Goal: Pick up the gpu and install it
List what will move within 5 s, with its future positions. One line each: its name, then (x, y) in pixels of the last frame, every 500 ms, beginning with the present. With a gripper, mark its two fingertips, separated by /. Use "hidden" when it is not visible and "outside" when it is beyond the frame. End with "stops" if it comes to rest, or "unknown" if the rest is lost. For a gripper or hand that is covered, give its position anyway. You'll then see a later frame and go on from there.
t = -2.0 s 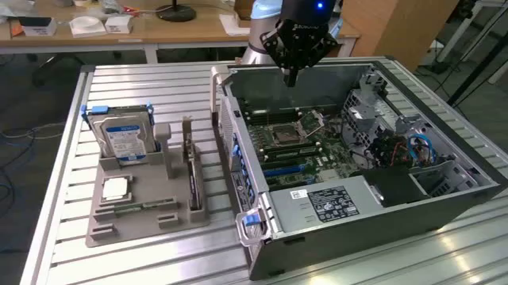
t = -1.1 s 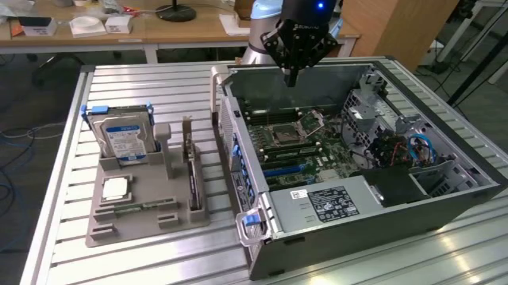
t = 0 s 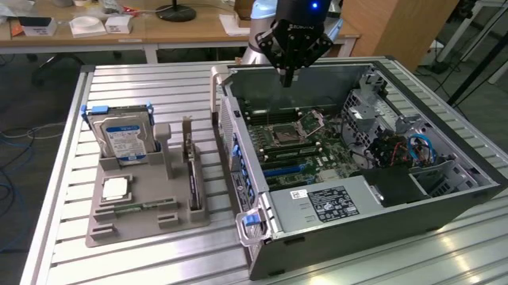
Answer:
gripper: (284, 86)/(284, 86) (281, 87)/(280, 87) (276, 87)/(276, 87) (271, 88)/(271, 88) (266, 88)/(265, 88) (261, 89)/(261, 89) (256, 89)/(256, 89) (251, 90)/(251, 90) (247, 90)/(247, 90) (243, 91)/(242, 91) (238, 91)/(238, 91)

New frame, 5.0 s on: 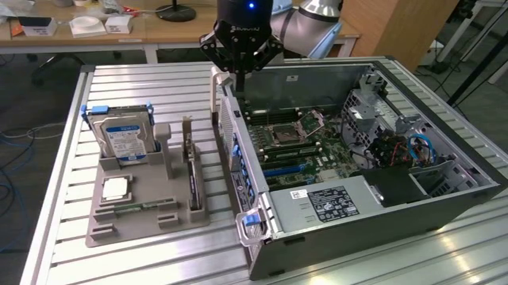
gripper: (238, 91)/(238, 91) (234, 92)/(233, 92) (228, 92)/(228, 92) (221, 93)/(220, 93) (215, 94)/(215, 94) (210, 94)/(210, 94) (206, 95)/(205, 95) (200, 95)/(200, 95) (195, 96)/(195, 96) (191, 97)/(190, 97) (187, 98)/(186, 98)

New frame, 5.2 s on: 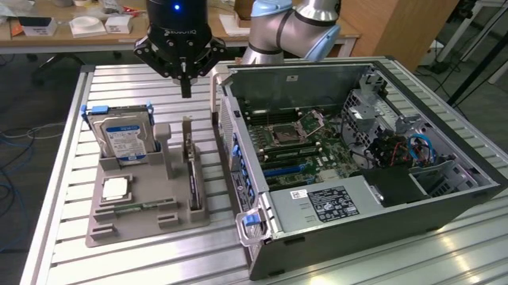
gripper: (187, 98)/(186, 98) (187, 98)/(186, 98) (187, 98)/(186, 98) (187, 98)/(186, 98) (187, 102)/(187, 102) (188, 108)/(188, 108) (188, 114)/(188, 114) (187, 119)/(187, 119) (186, 124)/(185, 124) (184, 128)/(184, 128) (183, 134)/(183, 134)

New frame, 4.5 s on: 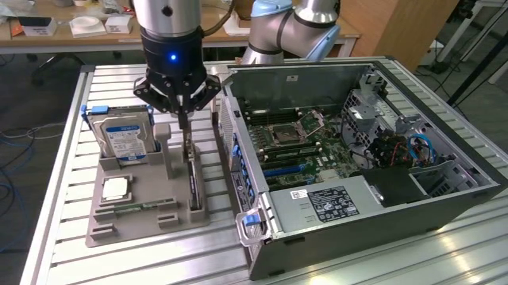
gripper: (184, 128)/(184, 128) (183, 134)/(183, 134) (184, 138)/(184, 138) (187, 141)/(187, 141) (188, 143)/(188, 143) (188, 143)/(188, 143) (188, 143)/(188, 143) (188, 143)/(188, 143) (192, 143)/(185, 144) (197, 142)/(179, 144) (199, 142)/(178, 144)

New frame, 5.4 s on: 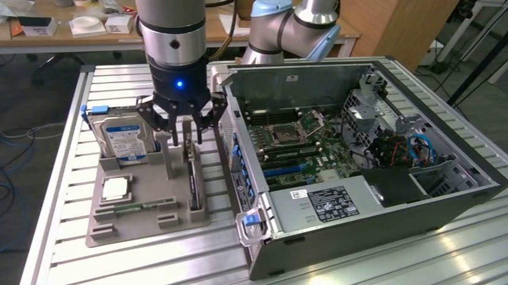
gripper: (199, 143)/(178, 145) (199, 145)/(178, 147) (200, 148)/(179, 150) (201, 152)/(179, 154) (201, 156)/(180, 158) (202, 159)/(180, 161) (202, 162)/(181, 164) (202, 165)/(181, 167) (202, 168)/(182, 170) (203, 171)/(182, 174) (203, 174)/(183, 177)

